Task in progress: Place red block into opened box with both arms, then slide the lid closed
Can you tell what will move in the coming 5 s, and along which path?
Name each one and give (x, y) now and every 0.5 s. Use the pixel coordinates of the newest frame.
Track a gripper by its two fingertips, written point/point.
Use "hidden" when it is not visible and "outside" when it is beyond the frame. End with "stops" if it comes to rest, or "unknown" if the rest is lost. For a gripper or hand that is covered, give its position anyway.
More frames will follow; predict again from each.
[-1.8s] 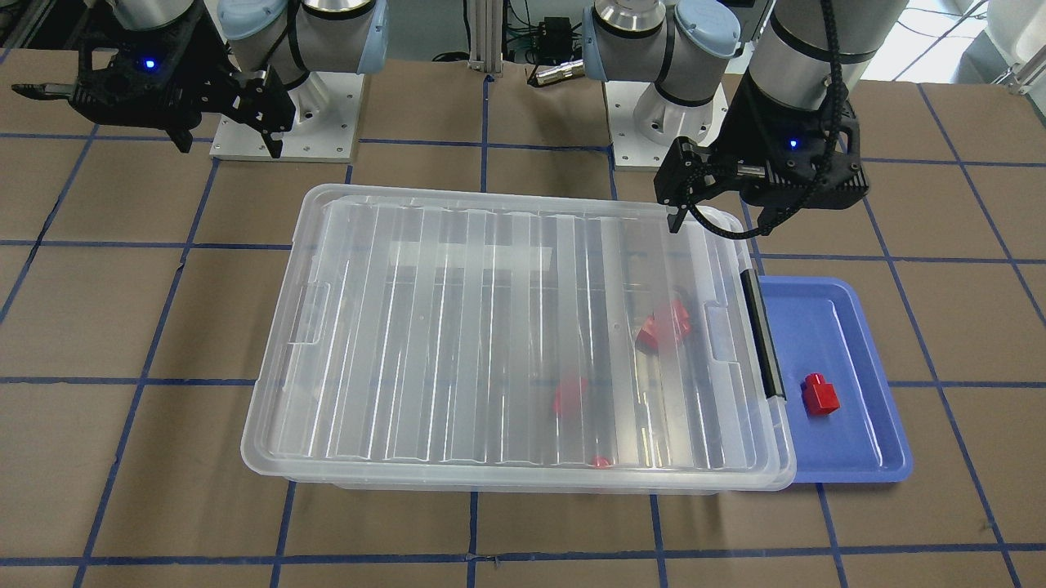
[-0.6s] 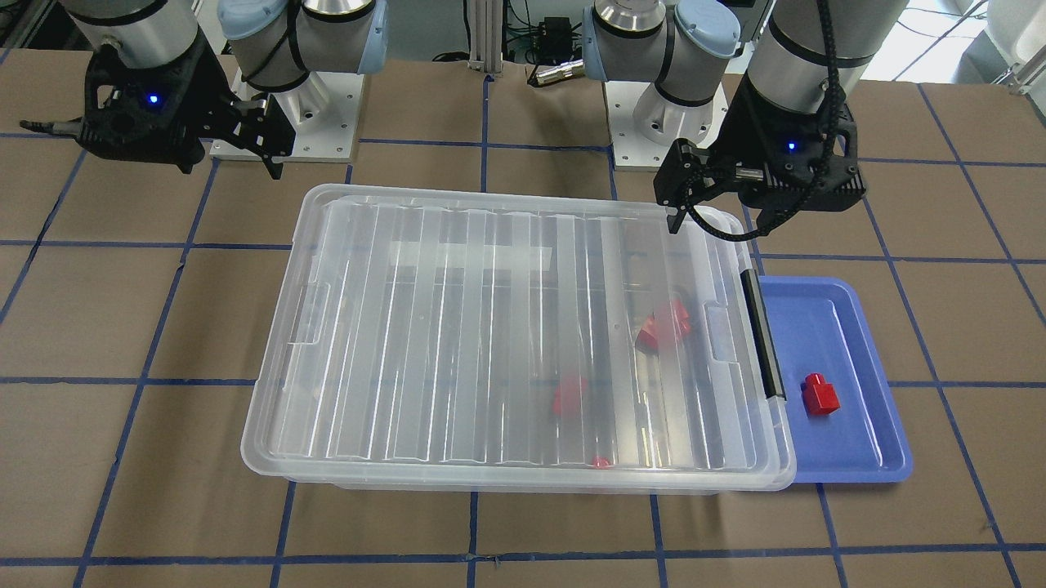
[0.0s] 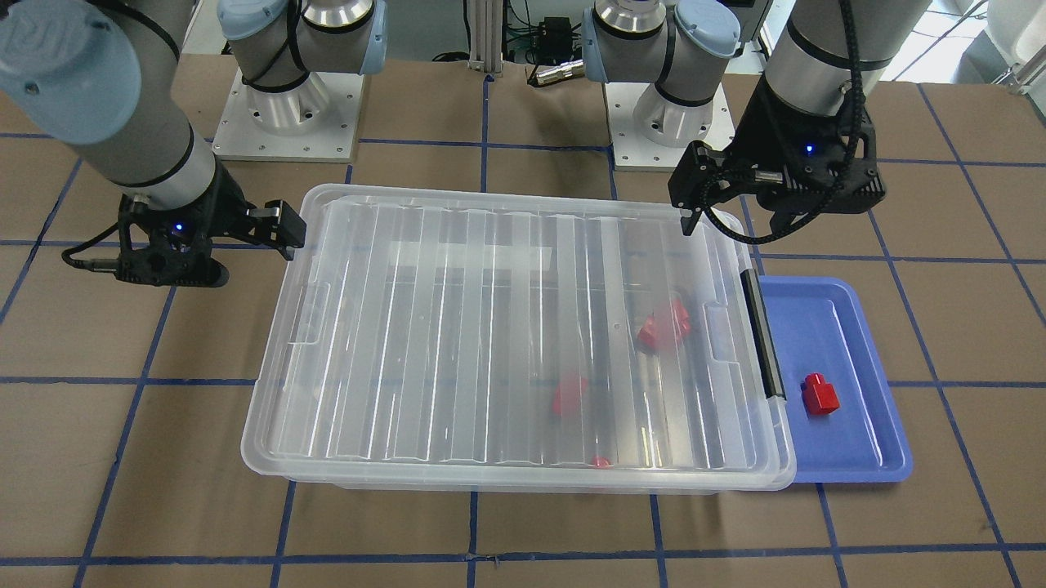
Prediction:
clear plastic lid: (520, 335) (520, 335) (520, 335) (511, 335) (476, 333) (440, 332) (405, 331) (371, 330) (353, 330) stops
red block: (820, 394) (820, 394) (820, 394) (821, 394) (823, 396) (825, 397) (825, 394) (816, 368) (769, 357) (688, 359) (669, 364)
robot's left gripper: (769, 233)/(689, 231) (836, 263)/(758, 256) (903, 328)/(834, 315) (881, 374)/(822, 363) (853, 388)/(799, 380) (844, 400)/(798, 395) (842, 405)/(821, 403) (867, 385)/(841, 381) (756, 342)/(729, 341) (690, 359)/(665, 358) (674, 370)/(651, 370)
robot's right gripper: (291, 252)/(215, 249) (291, 294)/(217, 291) (300, 317)/(229, 314) (293, 323)/(221, 320) (262, 327)/(190, 322) (227, 332)/(152, 328) (175, 332)/(98, 330) (136, 330)/(57, 330) (109, 329)/(27, 330) (104, 329)/(20, 332) (89, 325)/(5, 328)

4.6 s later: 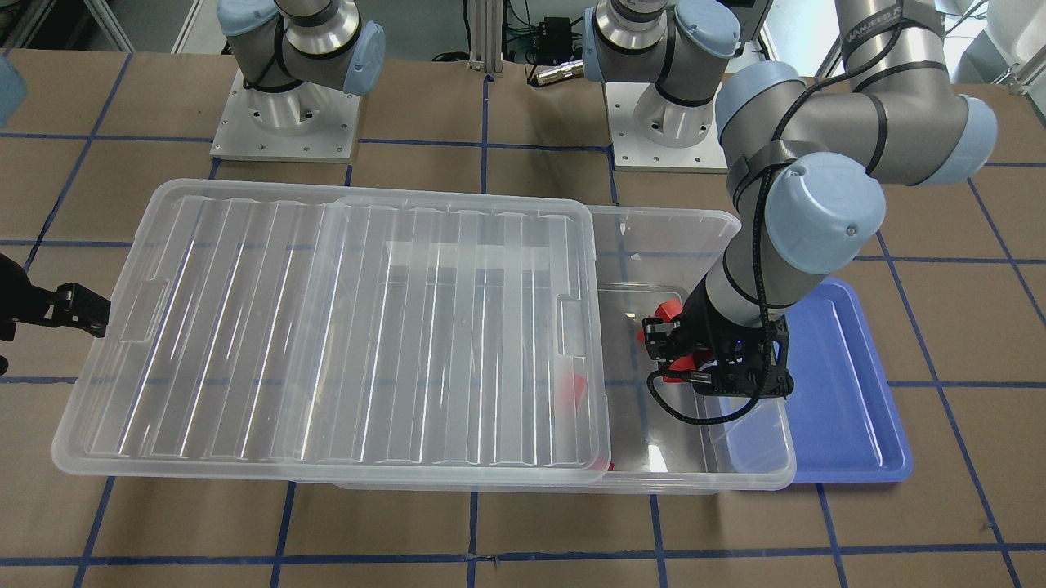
red block: (678, 359) (668, 365) (658, 370) (650, 375) (645, 380) stops
robot's left gripper: (688, 363)/(663, 362) (672, 370)/(649, 370) (663, 371)/(642, 371) (660, 380)/(639, 381) (683, 380)/(632, 381) (710, 361)/(644, 362) (729, 306)/(656, 306) (738, 279)/(662, 279) stops
robot's right gripper: (102, 328)/(19, 331) (89, 325)/(4, 328) (99, 323)/(17, 328) (121, 324)/(44, 330) (117, 326)/(40, 333) (112, 327)/(35, 334) (102, 324)/(21, 329) (82, 312)/outside (48, 299)/outside (65, 304)/outside (91, 314)/(12, 316)

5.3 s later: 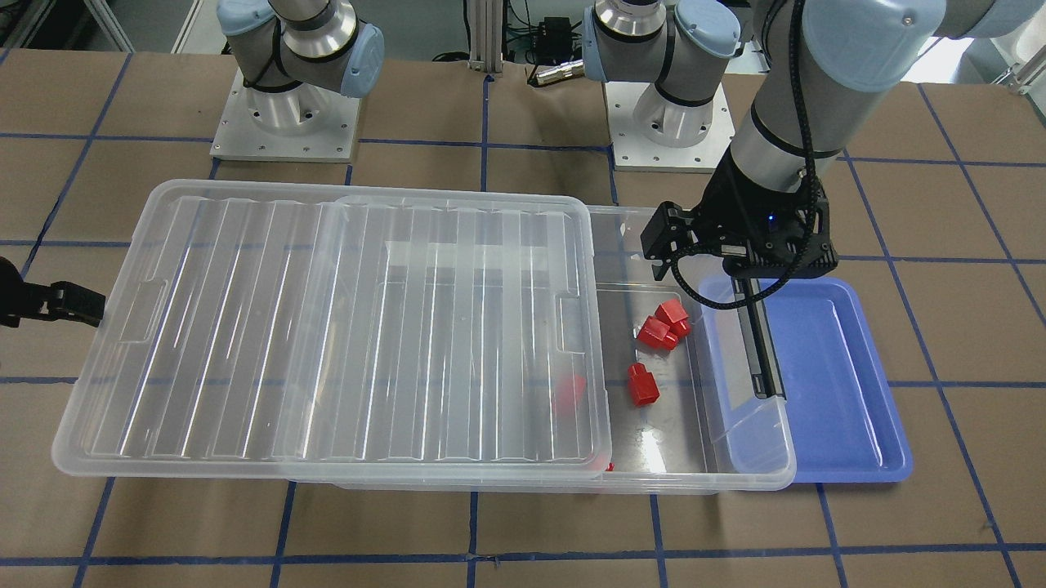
clear plastic lid: (350, 330) (392, 332) (437, 333) (488, 333) (503, 333) (511, 334) stops
robot's left gripper: (733, 275)/(659, 275) (732, 275)/(657, 275) (734, 272)/(659, 272) (740, 266)/(664, 265) (742, 261)/(666, 260) (742, 258)/(666, 257) stops
robot's right gripper: (102, 317)/(23, 317) (136, 323)/(58, 321) (192, 332)/(116, 326) (241, 335)/(168, 326) (256, 334)/(183, 325) (263, 334)/(191, 325) (248, 314)/(172, 304) (246, 203)/(163, 191) (262, 184)/(180, 174) (264, 181)/(182, 171) (262, 172)/(179, 160)

